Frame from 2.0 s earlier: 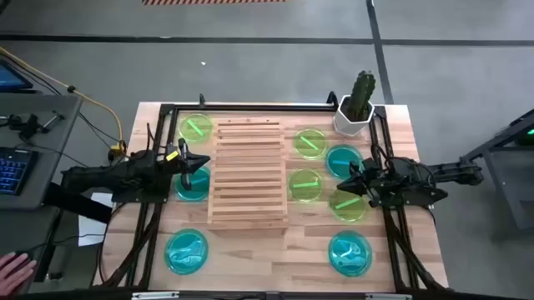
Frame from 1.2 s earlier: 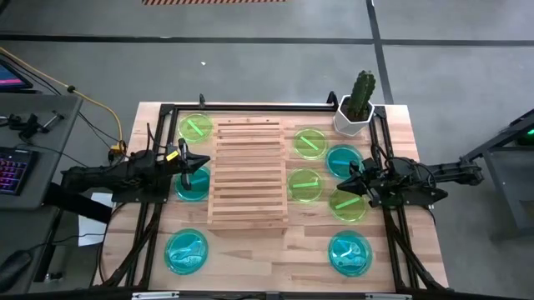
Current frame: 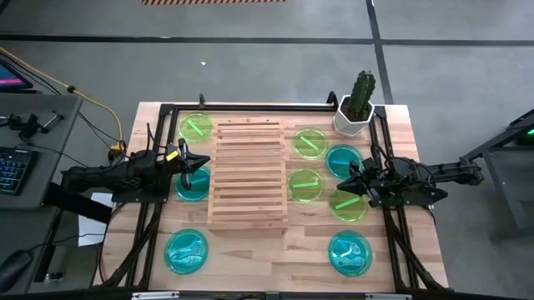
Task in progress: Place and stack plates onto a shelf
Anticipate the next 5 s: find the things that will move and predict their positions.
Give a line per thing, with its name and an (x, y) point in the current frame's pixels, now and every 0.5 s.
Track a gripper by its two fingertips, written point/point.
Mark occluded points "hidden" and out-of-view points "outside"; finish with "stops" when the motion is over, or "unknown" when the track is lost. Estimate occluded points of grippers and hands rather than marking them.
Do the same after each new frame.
robot's right gripper: (337, 188)/(337, 188) (337, 188)/(337, 188) (337, 188)/(337, 188) (337, 184)/(337, 184) (351, 142)/(351, 142) (333, 171)/(340, 170) (322, 179)/(330, 179) (320, 181)/(328, 180) (321, 179)/(325, 179) (322, 177)/(322, 177) (341, 176)/(341, 176)

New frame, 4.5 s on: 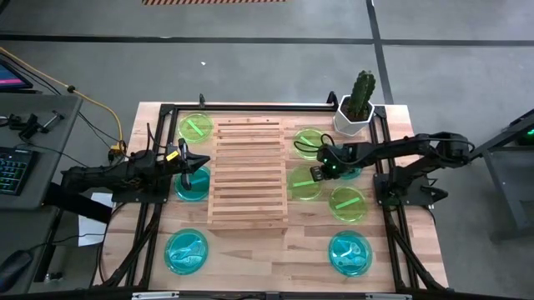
robot's right gripper: (322, 177)/(322, 177) (341, 176)/(341, 176) (329, 178)/(331, 177) (321, 179)/(326, 178) (316, 179)/(320, 179) (322, 178)/(322, 178) (333, 178)/(333, 178) (321, 168)/(321, 169) (322, 175)/(322, 175) (328, 178)/(337, 177) (318, 179)/(328, 178)

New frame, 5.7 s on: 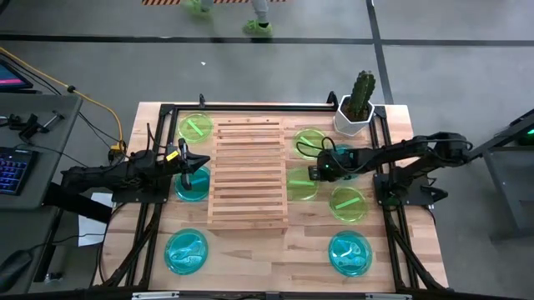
translucent green plate: (301, 182) (306, 179) (305, 179) (303, 179) (302, 179) (299, 178) (296, 178) (299, 177) (299, 155) (295, 126) (252, 127)
robot's right gripper: (319, 178)/(319, 178) (324, 173)/(324, 173) (328, 169)/(328, 169) (324, 179)/(328, 180) (318, 175)/(323, 177) (314, 176)/(318, 177) (311, 177)/(312, 177) (316, 174)/(316, 174) (339, 157)/(339, 157) (317, 126)/(317, 126) (271, 122)/(271, 122)

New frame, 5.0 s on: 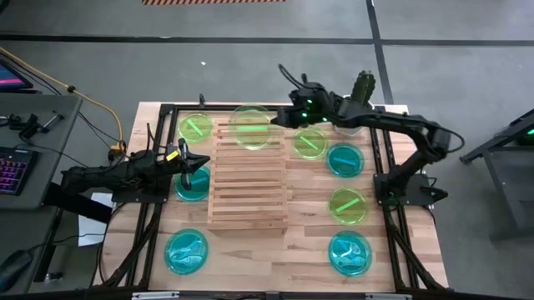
robot's left gripper: (210, 159)/(210, 159) (210, 159)/(210, 159) (210, 159)/(210, 159) (210, 159)/(210, 159) (210, 159)/(210, 159) (182, 135)/(182, 135) (184, 122)/(187, 124) (182, 147)/(187, 150) (187, 157)/(190, 160) (187, 160)/(191, 163) (190, 161)/(193, 165)
robot's right gripper: (271, 122)/(271, 122) (265, 125)/(265, 125) (266, 121)/(267, 121) (271, 114)/(278, 116) (300, 135)/(305, 130) (313, 132)/(318, 127) (313, 131)/(317, 126) (313, 134)/(317, 129) stops

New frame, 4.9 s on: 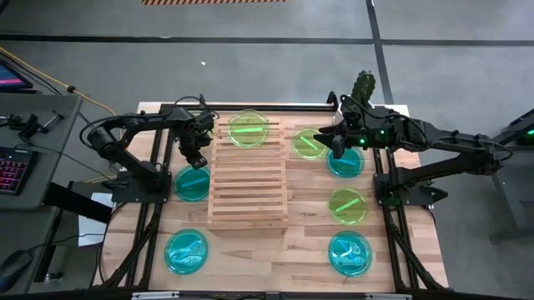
translucent teal plate: (193, 182) (193, 182) (195, 180) (197, 181) (197, 174) (193, 173) (192, 167) (191, 154) (192, 130) (190, 104) (206, 115)
robot's left gripper: (190, 161)/(193, 165) (190, 165)/(192, 169) (190, 168)/(190, 168) (189, 167)/(189, 167) (186, 159)/(186, 159) (181, 159)/(181, 159) (178, 154)/(178, 154) (174, 146)/(174, 146) (174, 127)/(174, 127) (166, 102)/(166, 102) (185, 110)/(185, 110)

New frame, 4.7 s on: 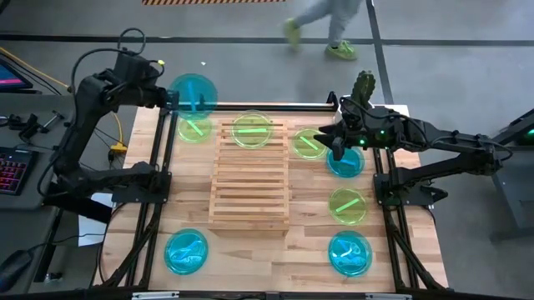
translucent teal plate: (193, 96) (215, 127) (230, 147) (244, 166) (249, 174) stops
robot's left gripper: (170, 99)/(170, 99) (192, 125)/(192, 125) (218, 165)/(218, 165) (225, 169)/(225, 169) (227, 170)/(227, 170) (228, 164)/(228, 164) (227, 163)/(229, 164) (222, 153)/(227, 155) (203, 109)/(205, 113) (207, 117)/(208, 121) (207, 117)/(209, 121)
robot's right gripper: (314, 136)/(319, 130) (312, 130)/(316, 123) (312, 132)/(315, 125) (312, 134)/(315, 126) (312, 135)/(315, 127) (312, 135)/(316, 126) (312, 134)/(316, 126) (311, 130)/(314, 123) (311, 126)/(313, 119) (311, 130)/(315, 126) (345, 176)/(355, 175)

